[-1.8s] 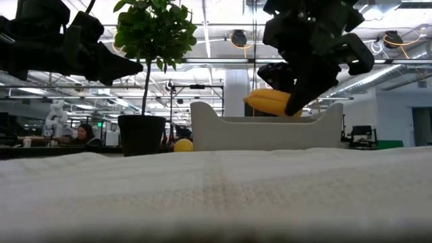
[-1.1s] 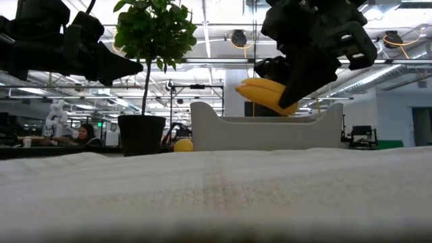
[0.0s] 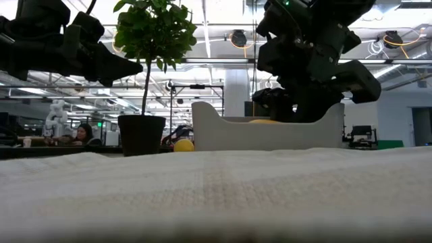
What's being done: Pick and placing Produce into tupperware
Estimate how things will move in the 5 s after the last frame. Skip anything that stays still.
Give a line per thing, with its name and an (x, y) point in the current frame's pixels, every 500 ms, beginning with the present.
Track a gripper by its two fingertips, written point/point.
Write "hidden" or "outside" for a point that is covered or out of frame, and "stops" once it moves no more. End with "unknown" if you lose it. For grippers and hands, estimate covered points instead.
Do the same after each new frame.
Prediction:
robot's left gripper: (144, 68)/(143, 67) (144, 68)/(143, 68) (144, 68)/(143, 68) (144, 68)/(143, 67) (144, 68)/(143, 68) (143, 73)/(143, 72) (143, 75)/(143, 74) (143, 75)/(142, 74) (143, 76)/(142, 75) (142, 89)/(142, 88) (161, 67)/(160, 67)
robot's right gripper: (288, 140)/(275, 140) (290, 141)/(275, 141) (286, 138)/(272, 138) (273, 97)/(270, 98) (264, 51)/(264, 51) (294, 28)/(294, 28) (318, 29)/(318, 29) (321, 37)/(321, 37) (329, 32)/(329, 32) (333, 35)/(333, 35) (333, 36)/(333, 36)

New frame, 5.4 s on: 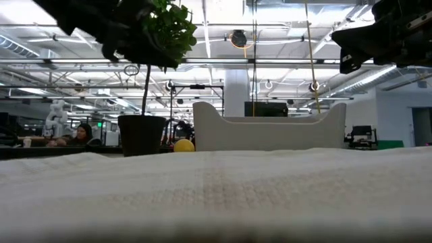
yellow lemon: (184, 147) (184, 147) (184, 147) (184, 147) (184, 147) (184, 147) (184, 147) (184, 147) (187, 147) (190, 147) (194, 148)
robot's left gripper: (179, 65)/(178, 66) (195, 57)/(193, 58) (201, 82)/(200, 83) (202, 107)/(200, 107) (203, 106)/(190, 110) (206, 107)/(180, 118) (199, 135)/(172, 145) (200, 142)/(172, 151) (204, 143)/(177, 153) (207, 149)/(183, 159) (208, 148)/(185, 158)
robot's right gripper: (333, 39)/(333, 39) (333, 44)/(333, 44) (333, 45)/(333, 45) (333, 48)/(333, 48) (333, 52)/(333, 52) (333, 52)/(333, 52) (332, 52)/(332, 52) (332, 53)/(332, 53) (332, 53)/(332, 53) (332, 55)/(332, 55) (332, 56)/(332, 56)

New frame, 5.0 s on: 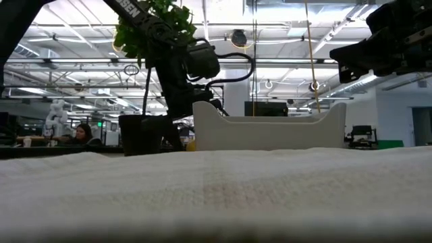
yellow lemon: (194, 148) (196, 148) (196, 148) (203, 134) (220, 99) (237, 64) (253, 35) (263, 31) (259, 77) (248, 89) (239, 101)
robot's left gripper: (208, 148)/(185, 158) (208, 148)/(187, 157) (206, 149)/(191, 156) (208, 145)/(193, 153) (223, 110)/(210, 120) (245, 65)/(236, 64) (254, 45)/(246, 38) (265, 29)/(265, 12) (260, 88)/(259, 83) (251, 102)/(240, 107) (248, 92)/(240, 94)

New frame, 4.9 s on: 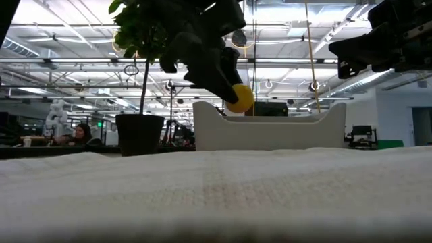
yellow lemon: (239, 99) (237, 112) (235, 126) (234, 132) (234, 132) (235, 132) (237, 131) hidden hidden hidden hidden
robot's left gripper: (247, 98)/(238, 101) (241, 115)/(232, 116) (247, 131)/(238, 134) (239, 135)/(230, 137) (240, 135)/(231, 136) (241, 135)/(232, 136) (242, 134)/(234, 135) (243, 134)/(238, 134) (246, 137)/(239, 139) stops

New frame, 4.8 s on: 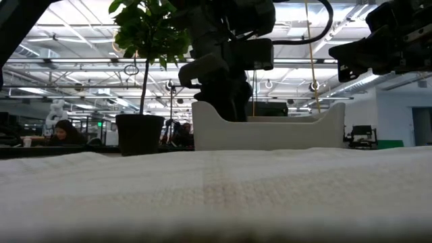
robot's left gripper: (247, 137)/(238, 138) (250, 107)/(243, 106) (215, 91)/(215, 91) (219, 44)/(219, 44) (200, 7)/(200, 7) (161, 9)/(161, 9) (122, 23)/(122, 23) (95, 21)/(95, 21) (93, 28)/(93, 28) stops
robot's right gripper: (331, 54)/(331, 54) (331, 54)/(331, 54) (331, 54)/(331, 54) (331, 54)/(331, 54) (331, 52)/(331, 52) (331, 39)/(331, 39) (336, 37)/(336, 37) (348, 30)/(348, 30) (351, 28)/(351, 28) stops

